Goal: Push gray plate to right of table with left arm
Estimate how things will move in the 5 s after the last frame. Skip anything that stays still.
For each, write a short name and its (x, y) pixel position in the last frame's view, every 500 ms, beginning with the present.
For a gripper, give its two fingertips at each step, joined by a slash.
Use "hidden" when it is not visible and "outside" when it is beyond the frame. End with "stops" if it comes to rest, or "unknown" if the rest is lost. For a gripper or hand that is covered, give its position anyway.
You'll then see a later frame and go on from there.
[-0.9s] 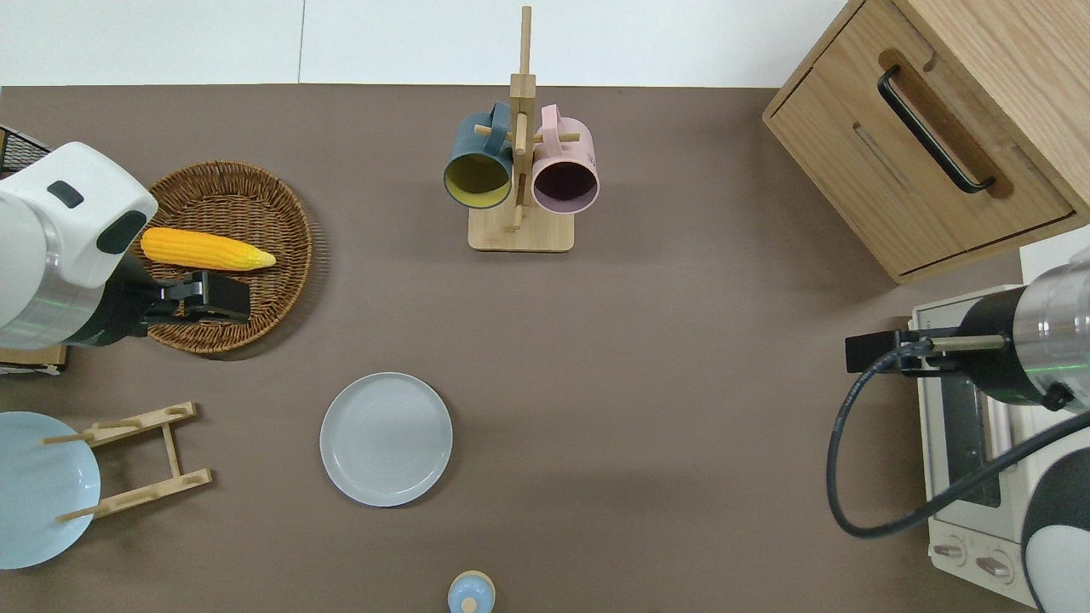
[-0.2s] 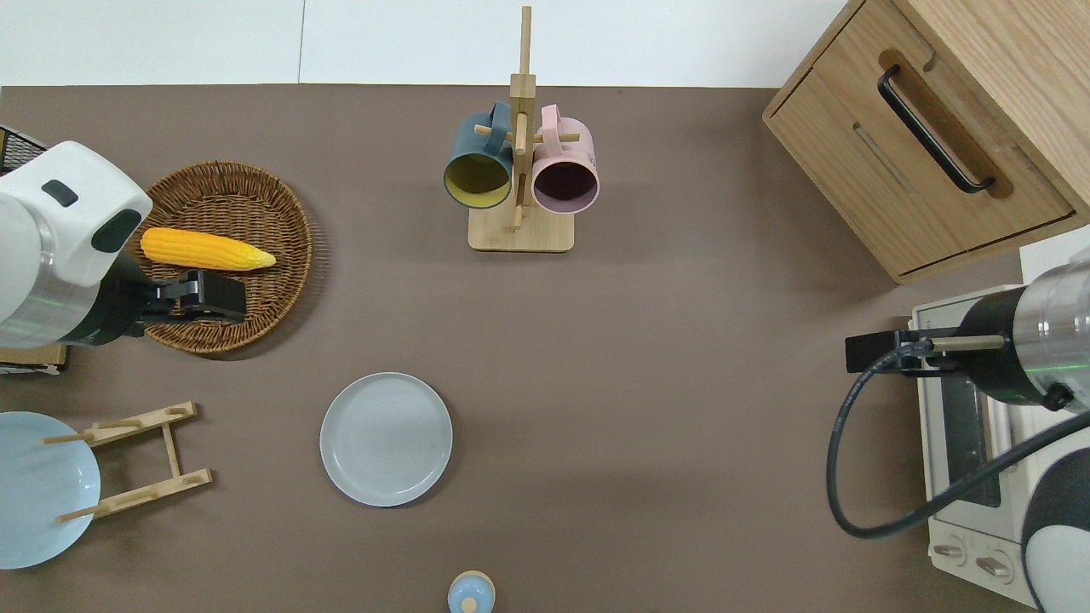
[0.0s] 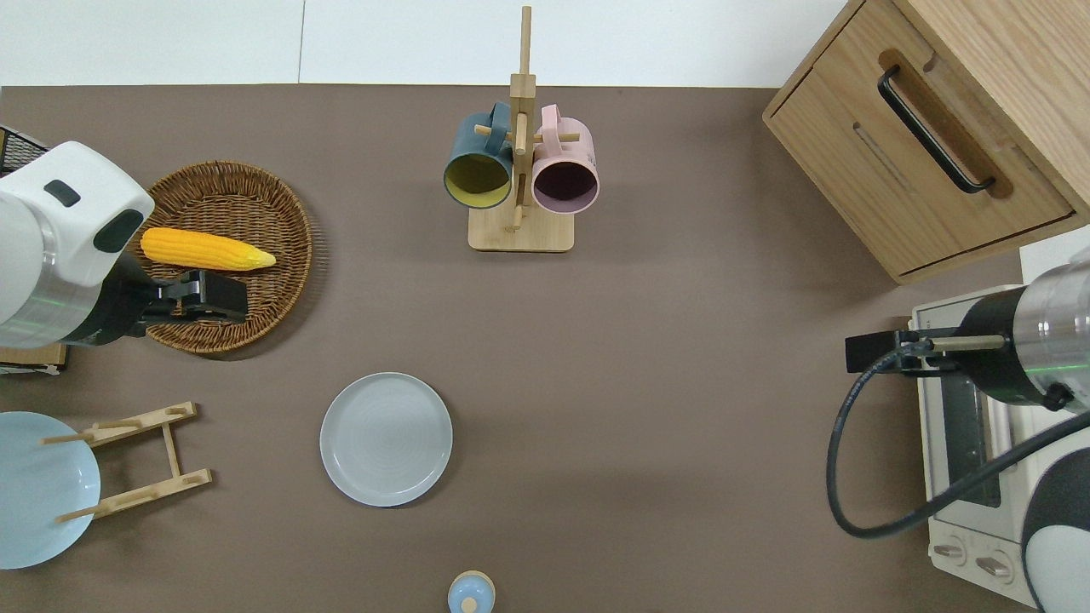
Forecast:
gray plate: (387, 439) (387, 439) (387, 439) (387, 439) (387, 439) (387, 439) (387, 439) (387, 440) (392, 443) (429, 446) (480, 450)
left gripper: (245, 291)/(245, 315) (250, 295)/(250, 319) (268, 323)/(267, 349) (289, 345)/(286, 370) (327, 396)/(323, 418) (353, 433)/(350, 453) (359, 444)/(357, 465) (352, 441)/(351, 463) (351, 441)/(349, 463) (391, 445)/(391, 464) (444, 451)/(448, 469)

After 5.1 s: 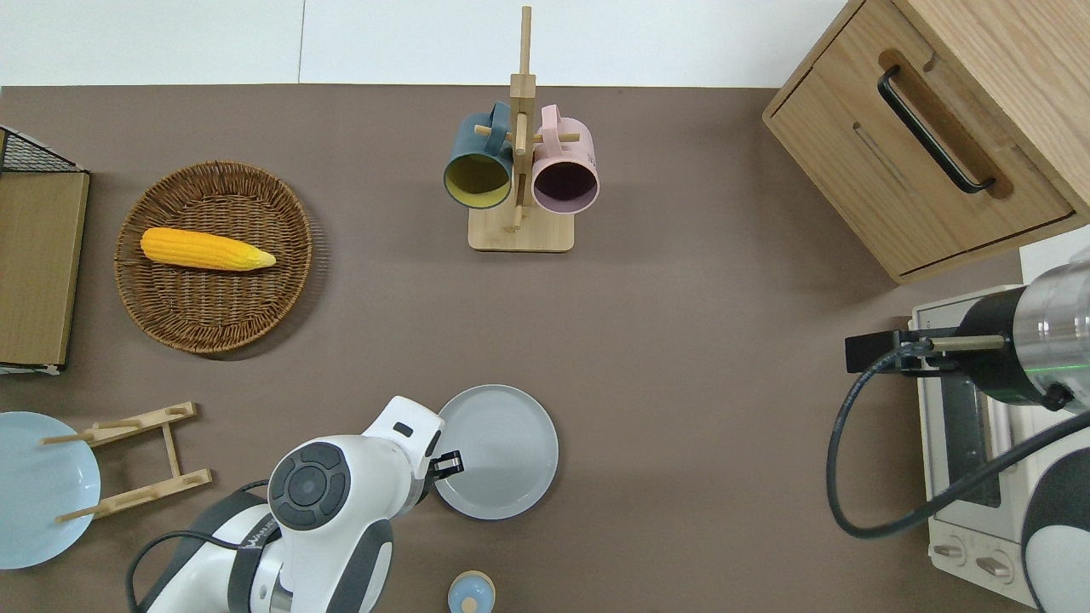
gray plate: (494, 451) (533, 449) (586, 441) (596, 440) (645, 435) stops
left gripper: (458, 453)/(463, 470) (497, 453)/(503, 471) (552, 448)/(559, 465) (563, 447)/(570, 464) (613, 442)/(621, 459) (623, 443)/(630, 460) (607, 430)/(613, 448) (531, 391)/(534, 411) (456, 351)/(456, 374) (367, 323)/(365, 347) (304, 327)/(302, 350)

